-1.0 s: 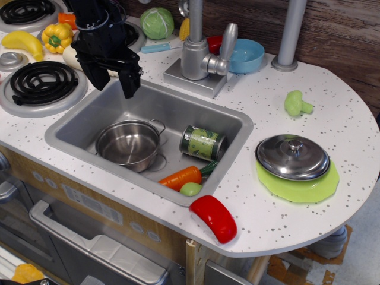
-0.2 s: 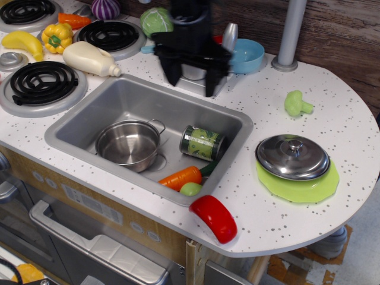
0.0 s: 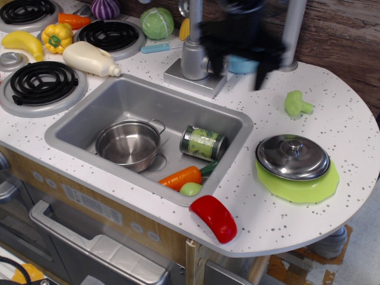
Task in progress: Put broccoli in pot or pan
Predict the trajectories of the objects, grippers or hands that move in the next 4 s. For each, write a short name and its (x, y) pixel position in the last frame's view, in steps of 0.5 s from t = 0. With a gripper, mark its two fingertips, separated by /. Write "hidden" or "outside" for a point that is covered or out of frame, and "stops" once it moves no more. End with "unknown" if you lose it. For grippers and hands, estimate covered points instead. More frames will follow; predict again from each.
green toy broccoli: (297, 104) (297, 104) (297, 104) (297, 104) (289, 100) (279, 96) (249, 63) (156, 77) (119, 117)
black robot gripper: (217, 76)/(256, 89) (271, 76)/(308, 86) (284, 84)/(317, 95) (279, 90)/(312, 100) (271, 93)/(303, 103) (261, 94)/(294, 104) (231, 65)/(263, 78) (142, 78)/(170, 92) (104, 117)/(131, 134)

